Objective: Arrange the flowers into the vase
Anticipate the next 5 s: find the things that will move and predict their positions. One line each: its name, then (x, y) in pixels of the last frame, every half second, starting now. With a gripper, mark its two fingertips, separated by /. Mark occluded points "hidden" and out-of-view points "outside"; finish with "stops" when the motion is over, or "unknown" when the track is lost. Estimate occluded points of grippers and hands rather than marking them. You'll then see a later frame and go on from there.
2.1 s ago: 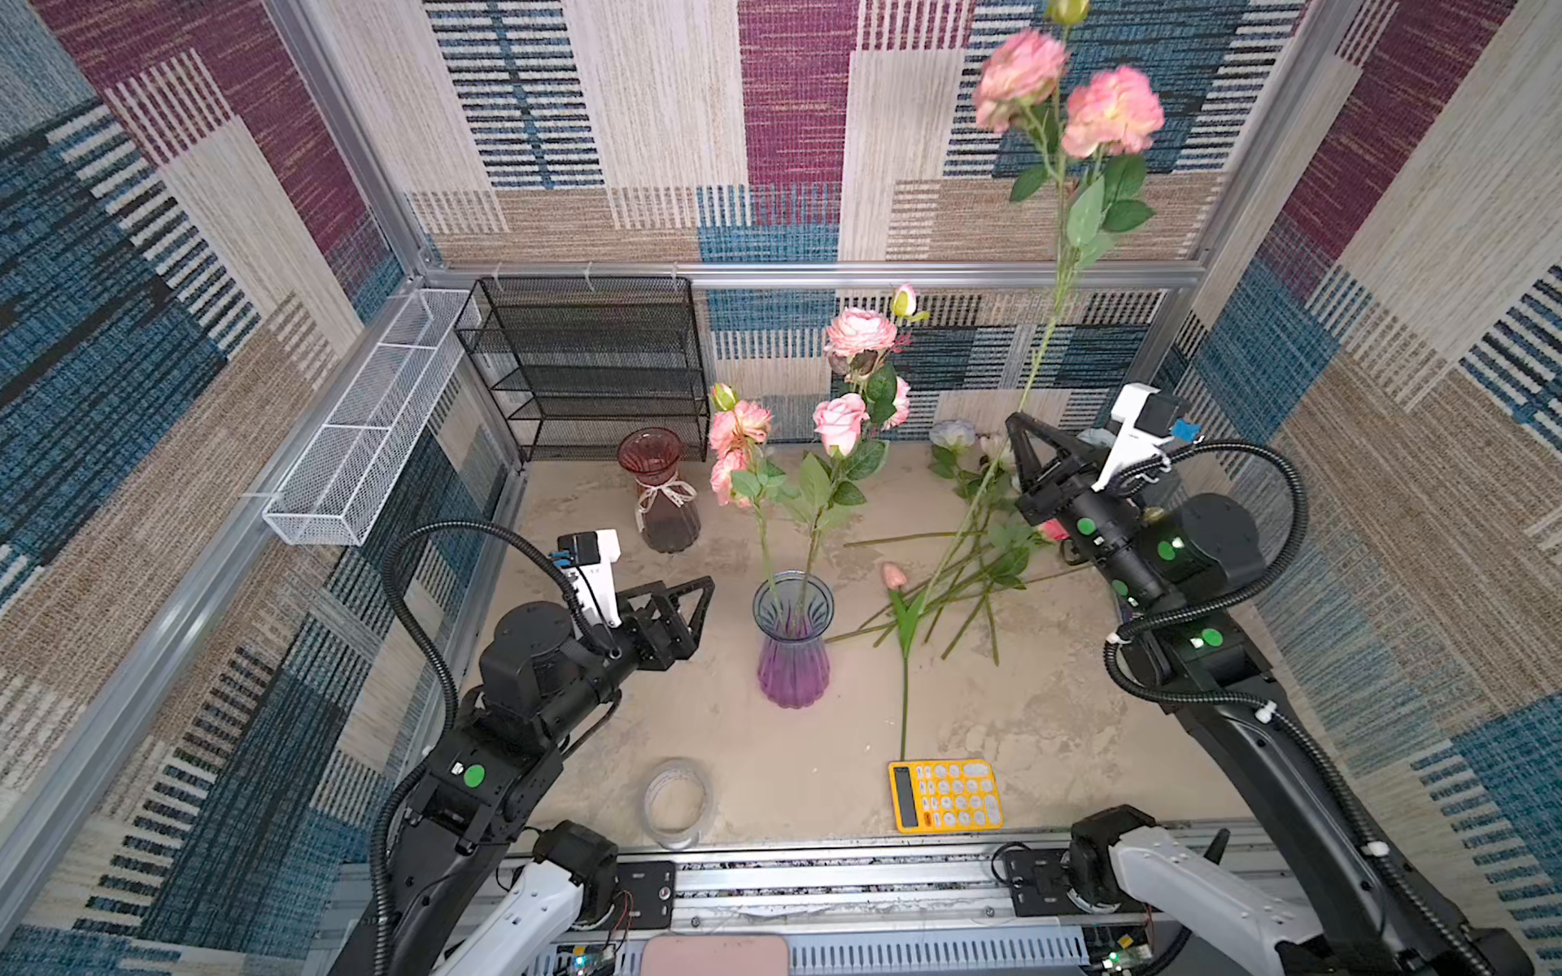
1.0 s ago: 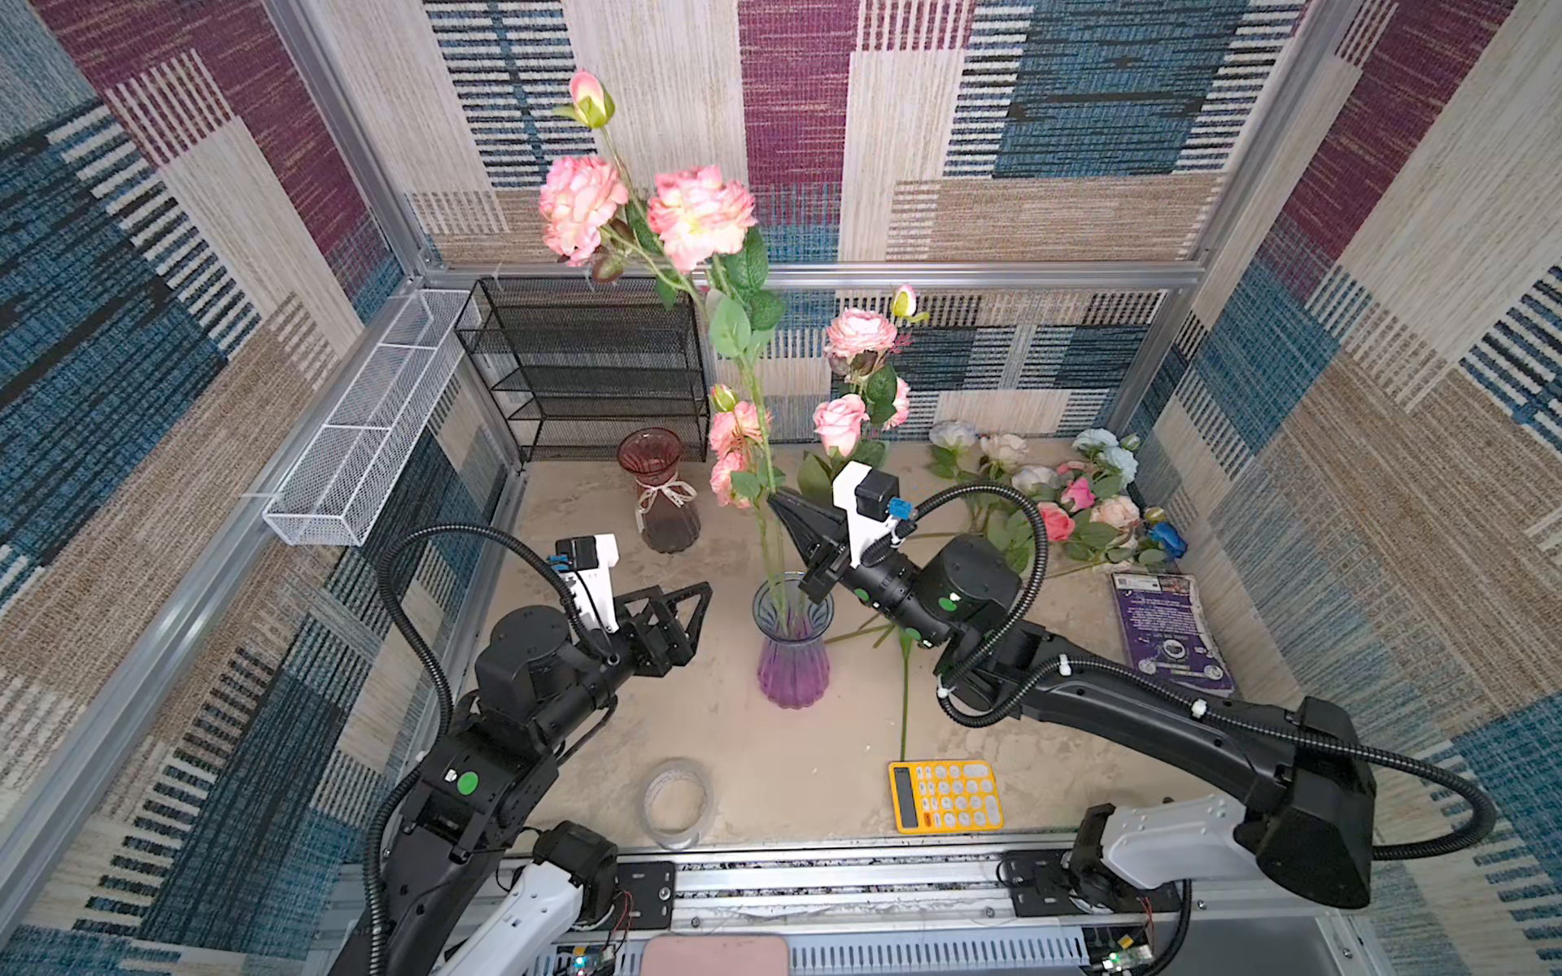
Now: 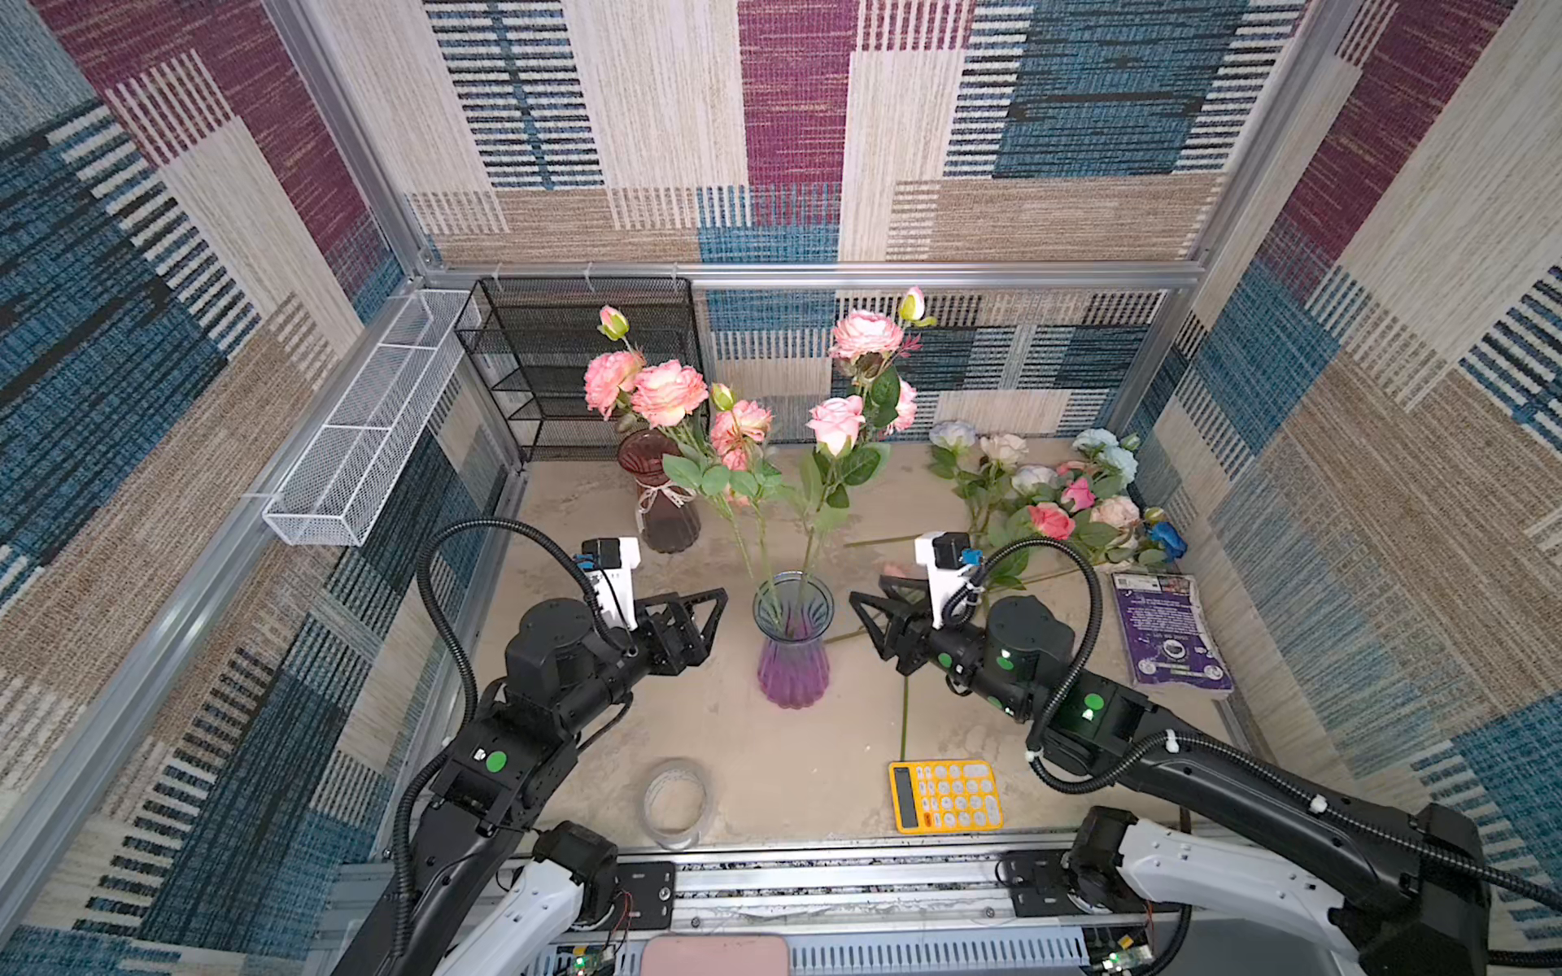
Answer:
blue rose: (1113, 556) (1113, 556) (1113, 556) (1113, 553) (1117, 519) (1147, 437) (1160, 326) (996, 284) (864, 340) (779, 451) (747, 560)
robot's right gripper: (853, 595)/(880, 581) (990, 571)/(1010, 592) (1042, 561)/(1052, 589) (1041, 566)/(1045, 580) (1044, 552)/(1045, 554) (1066, 479)/(1067, 480) (1059, 417)/(1060, 418) (917, 447)/(918, 445) (796, 452)/(797, 451) (776, 552)/(785, 545) (808, 597)/(832, 577)

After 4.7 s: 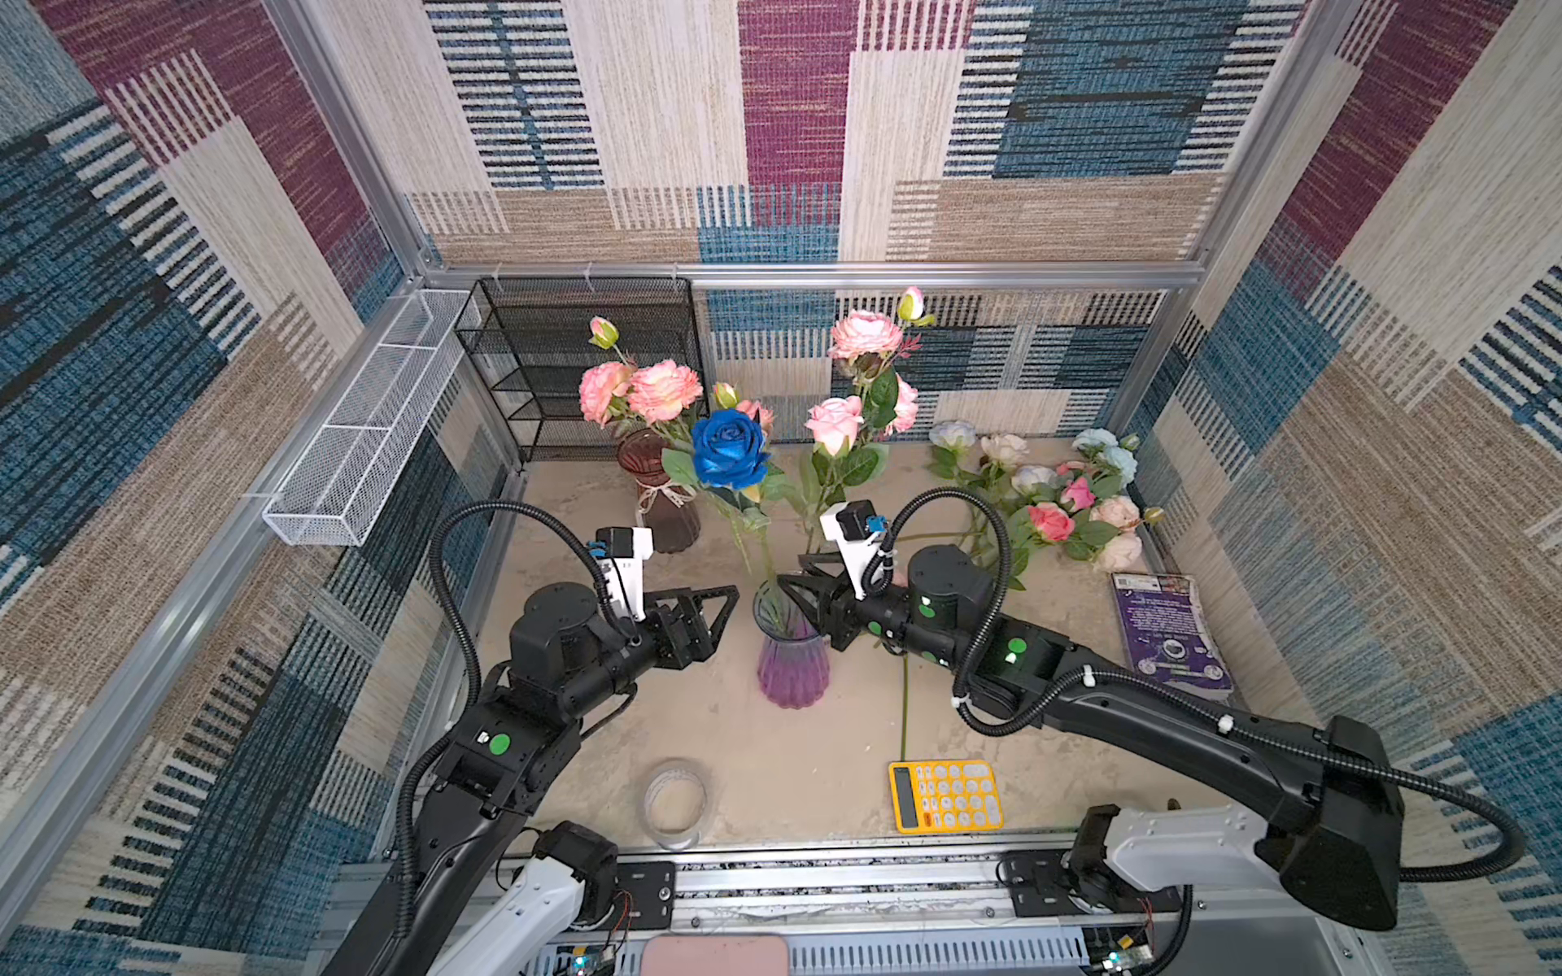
blue rose: (744, 495) (749, 604) (727, 665) (705, 675) stops
pale blush rose: (984, 520) (984, 520) (984, 520) (984, 520) (984, 520) (1006, 486) (1059, 415) (1101, 400) (1083, 411) (1067, 353) (964, 289)
pink tulip: (903, 642) (903, 642) (903, 642) (903, 642) (903, 642) (918, 637) (932, 627) (952, 639) (943, 651) (932, 664) (932, 664)
robot's left gripper: (691, 592)/(735, 592) (696, 599)/(739, 599) (693, 599)/(736, 599) (683, 601)/(728, 600) (679, 601)/(725, 600) (666, 593)/(714, 594) (619, 578)/(673, 582) (564, 566)/(626, 577) (574, 570)/(636, 580) (583, 526)/(645, 544) (739, 466)/(764, 516)
robot's right gripper: (779, 579)/(799, 561) (851, 582)/(877, 570) (951, 532)/(972, 543) (966, 508)/(981, 519) (971, 520)/(977, 524) (992, 496)/(994, 498) (1037, 450)/(1040, 451) (1069, 450)/(1072, 451) (1063, 459)/(1067, 460) (1066, 401)/(1070, 402) (956, 387)/(959, 385)

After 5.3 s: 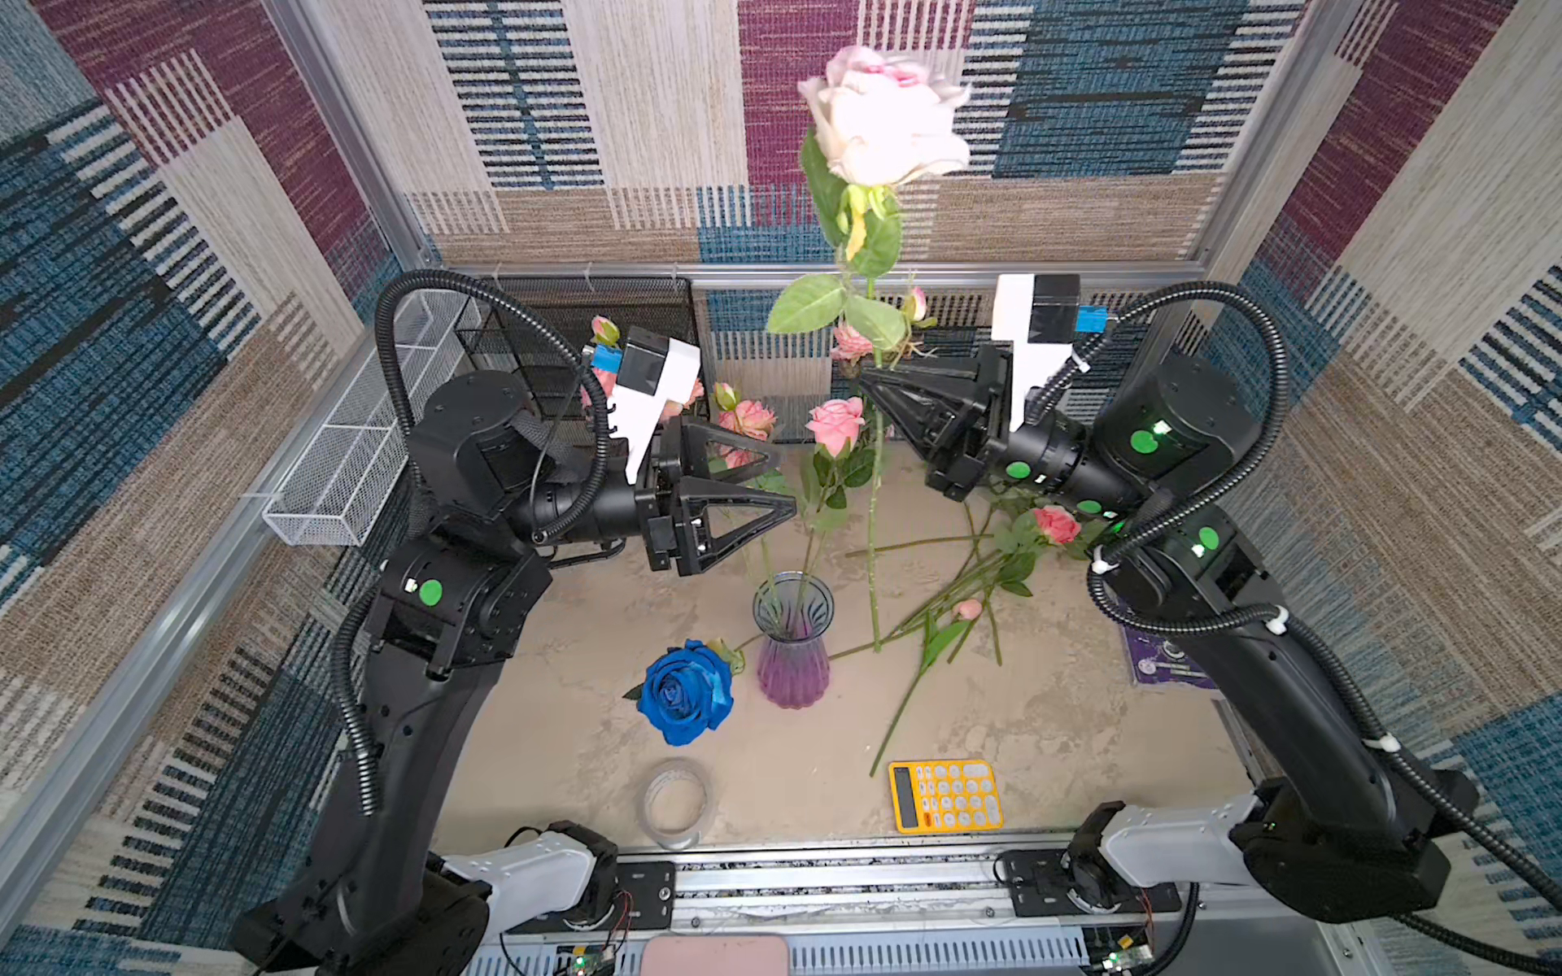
pale blush rose: (869, 254) (769, 229) (742, 229) (768, 266) (786, 314) (783, 428) (779, 479) stops
robot's left gripper: (783, 457)/(793, 507) (807, 450)/(810, 482) (800, 456)/(801, 459) (798, 445)/(800, 447) (793, 450)/(795, 452) (773, 454)/(806, 487) (717, 434)/(762, 480) (589, 511)/(645, 530) (552, 591)/(610, 589) (557, 603)/(615, 600) (554, 606)/(611, 603)
robot's right gripper: (858, 374)/(860, 371) (768, 366)/(769, 362) (793, 419)/(806, 379) (895, 450)/(912, 413) (955, 457)/(975, 424) (965, 458)/(990, 420) (940, 476)/(972, 444) (918, 551)/(946, 550) (955, 542)/(974, 555) (945, 528)/(958, 545) (955, 529)/(960, 538)

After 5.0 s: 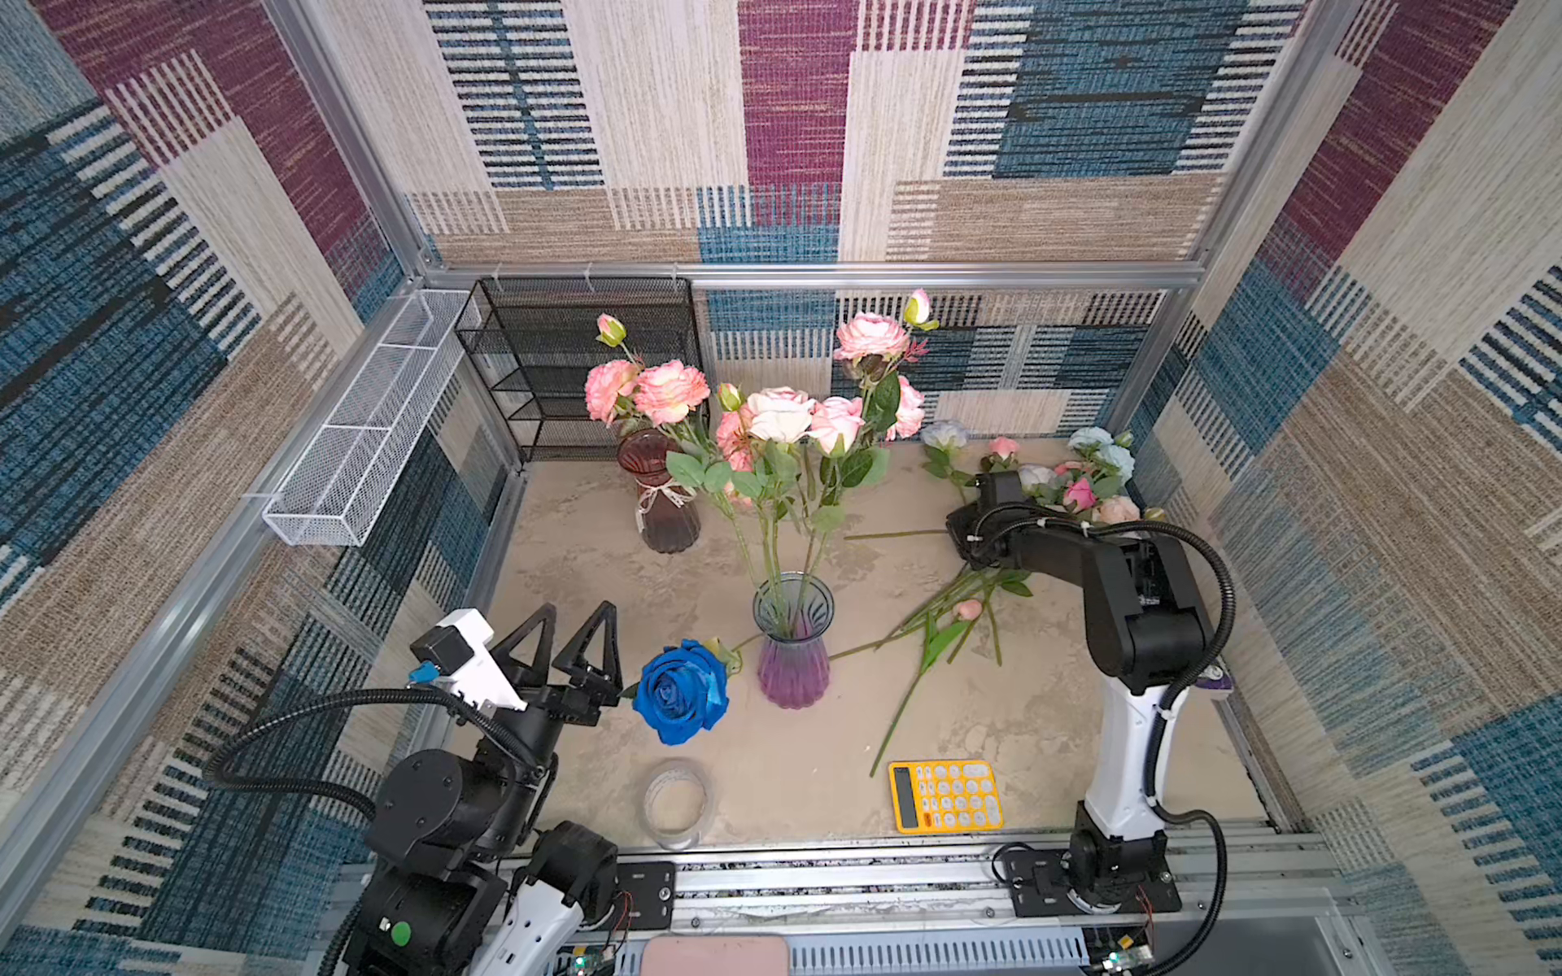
hot pink rose: (1025, 547) (1015, 498) (1013, 459) (989, 489) (964, 525) (967, 516) (1002, 460) (1081, 355) (990, 289) (837, 368) (822, 481)
small cream rose: (1025, 522) (1040, 488) (1042, 434) (1007, 468) (976, 498) stops
robot's right gripper: (955, 529)/(960, 538) (967, 516)/(968, 517) (972, 467)/(973, 468) (961, 483)/(971, 496) (951, 525)/(969, 535) (945, 552)/(952, 555) (969, 490)/(971, 491) (1051, 437)/(1053, 437) (882, 418)/(883, 416) (798, 452)/(800, 450) (793, 545)/(809, 532)

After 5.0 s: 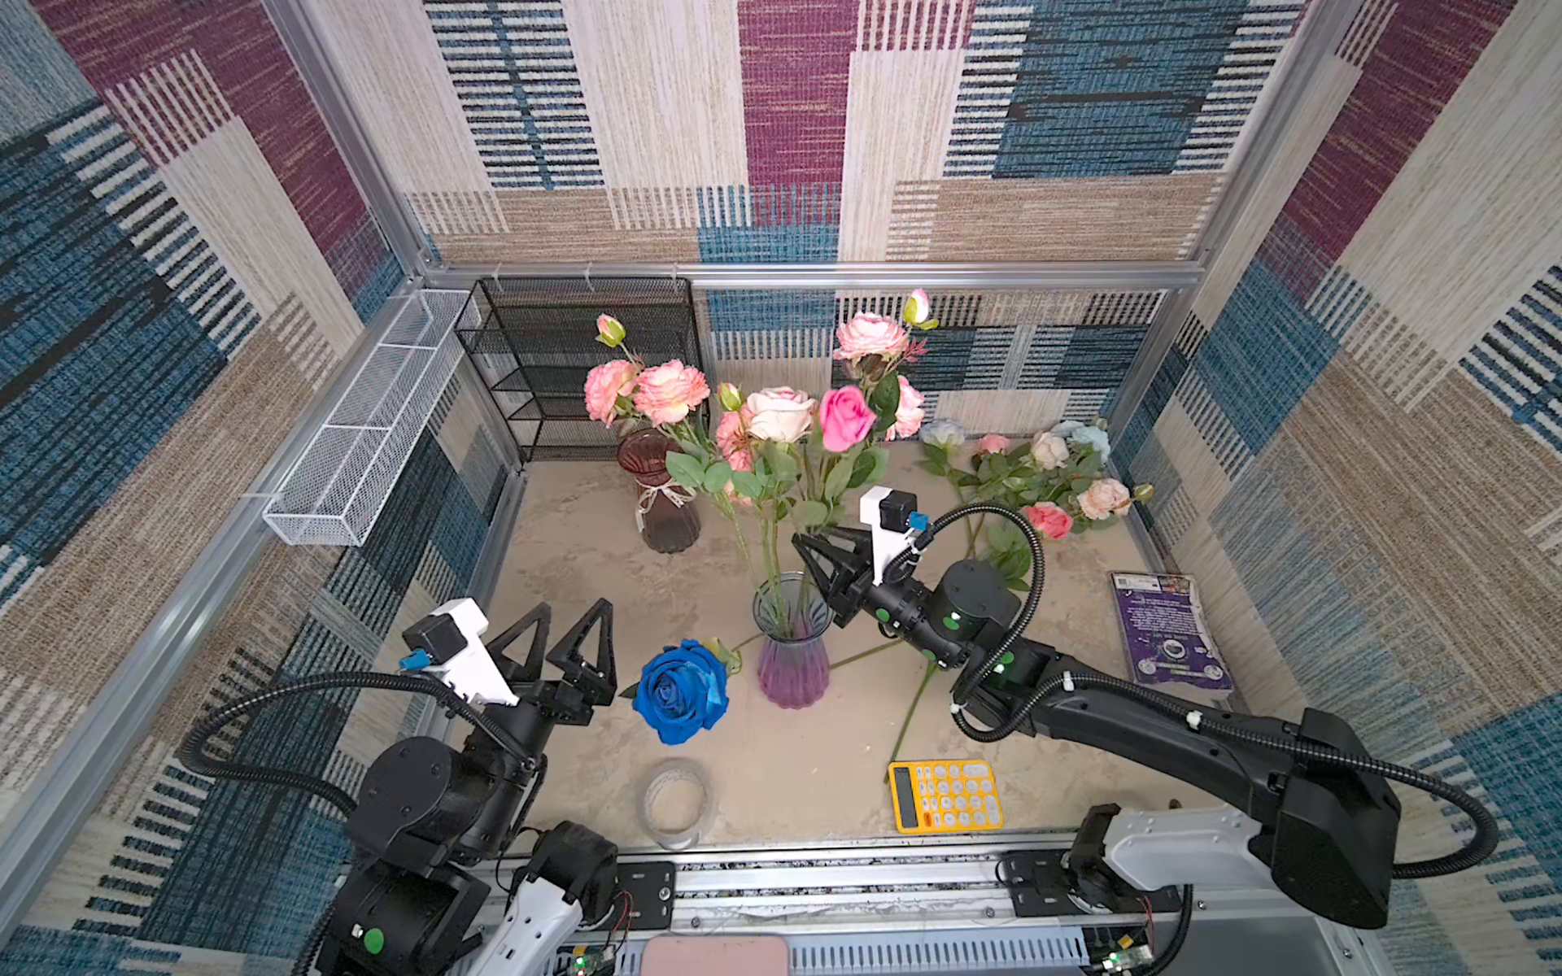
pink tulip: (935, 666) (935, 666) (935, 666) (935, 663) (935, 660) (968, 559) (929, 495) (858, 475) (822, 533) (820, 569) (814, 592)
robot's right gripper: (794, 538)/(806, 528) (826, 593)/(850, 573) (883, 635)/(912, 626) (915, 663)/(945, 676) (918, 671)/(929, 676) (955, 569)/(958, 570) (946, 508)/(948, 507) (842, 501)/(845, 499) (818, 558)/(821, 556) (800, 592)/(817, 580) (835, 622)/(862, 603)

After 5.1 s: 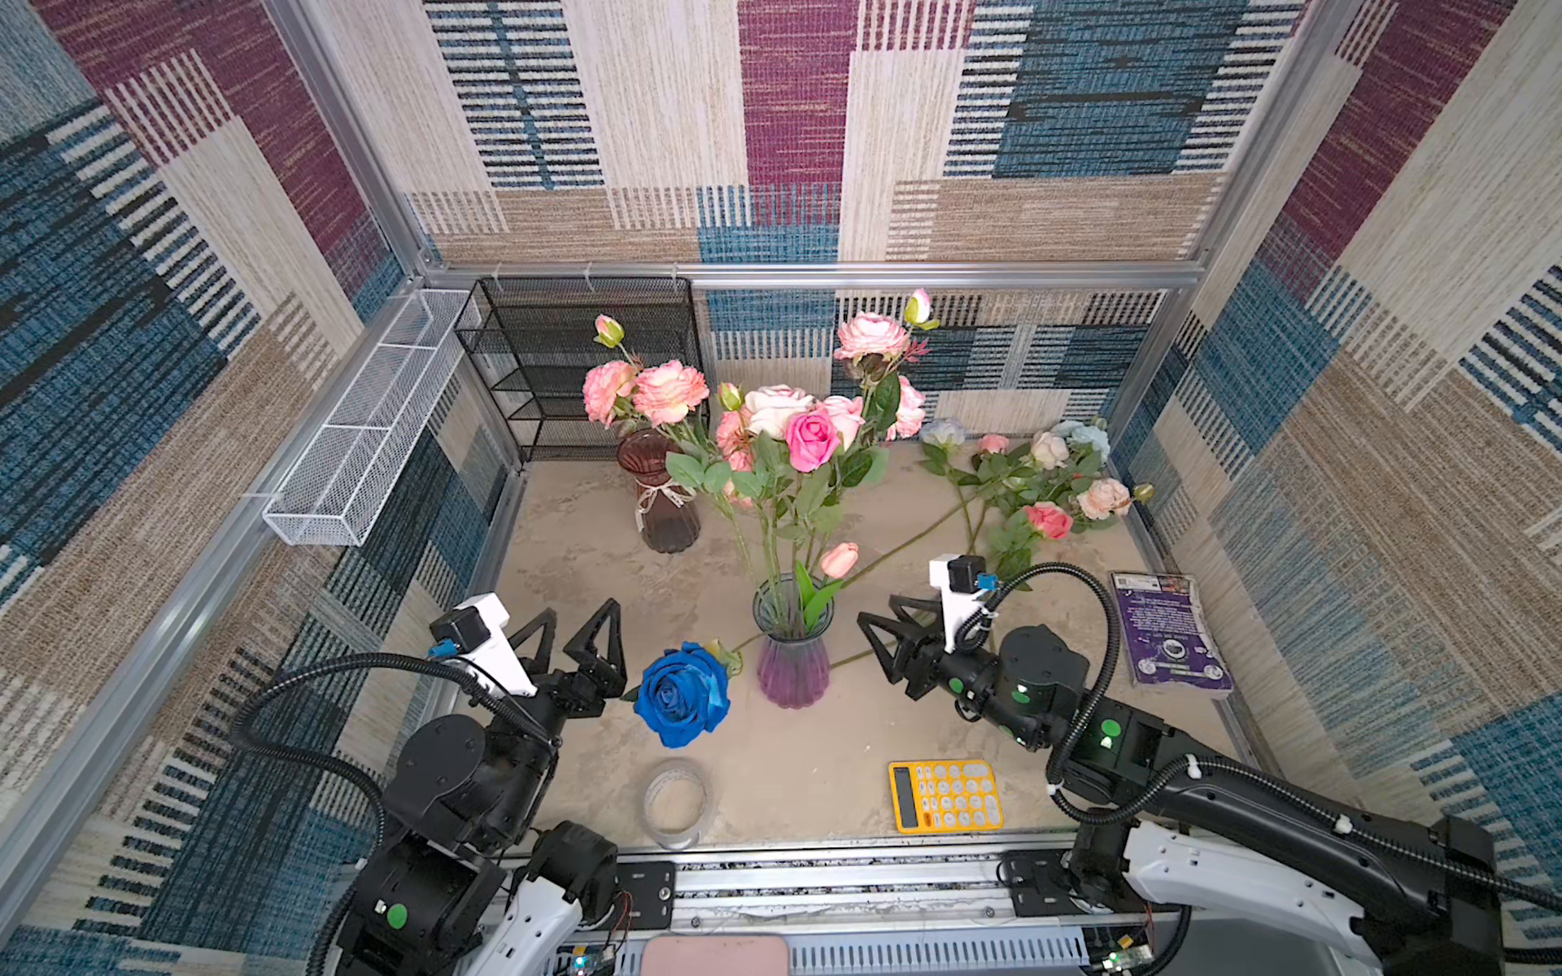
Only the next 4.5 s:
coral pink rose spray with bud: (686, 451) (686, 451) (686, 451) (686, 451) (693, 447) (692, 437) (673, 423) (702, 361) (729, 333) (717, 348)
blue rose: (703, 681) (703, 681) (703, 681) (703, 681) (702, 676) (700, 656) (701, 625) (707, 518) (728, 423) (745, 475)
pale blush rose: (779, 481) (779, 481) (779, 481) (779, 481) (784, 480) (784, 469) (772, 448) (787, 390) (797, 357) (787, 372)
hot pink rose: (805, 498) (805, 498) (800, 499) (794, 502) (793, 502) (789, 490) (777, 464) (790, 402) (814, 360) (803, 384)
pink tulip: (813, 598) (813, 598) (810, 598) (807, 598) (809, 595) (809, 579) (801, 552) (811, 490) (815, 455) (813, 472)
purple glass vase: (793, 642) (793, 642) (793, 642) (793, 642) (793, 641) (789, 630) (782, 609) (791, 552) (798, 521) (800, 534)
light pink rose spray with bud: (857, 432) (857, 432) (857, 432) (857, 432) (865, 435) (866, 428) (845, 401) (857, 349) (865, 320) (845, 330)
short peach rose spray: (752, 486) (752, 486) (752, 486) (752, 486) (757, 483) (757, 473) (746, 452) (763, 395) (778, 362) (768, 379)
robot's left gripper: (555, 611)/(616, 602) (581, 625)/(635, 612) (674, 629)/(718, 617) (727, 609)/(752, 600) (757, 605)/(765, 602) (761, 593)/(763, 592) (749, 561)/(751, 560) (763, 495)/(765, 494) (773, 453)/(774, 453) (773, 469)/(778, 465)
robot's right gripper: (860, 616)/(889, 602) (931, 603)/(959, 614) (881, 598)/(901, 603) (827, 596)/(841, 594) (811, 603)/(822, 602) (813, 581)/(818, 581) (798, 547)/(801, 546) (810, 485)/(814, 485) (815, 444)/(819, 445) (813, 461)/(817, 462)

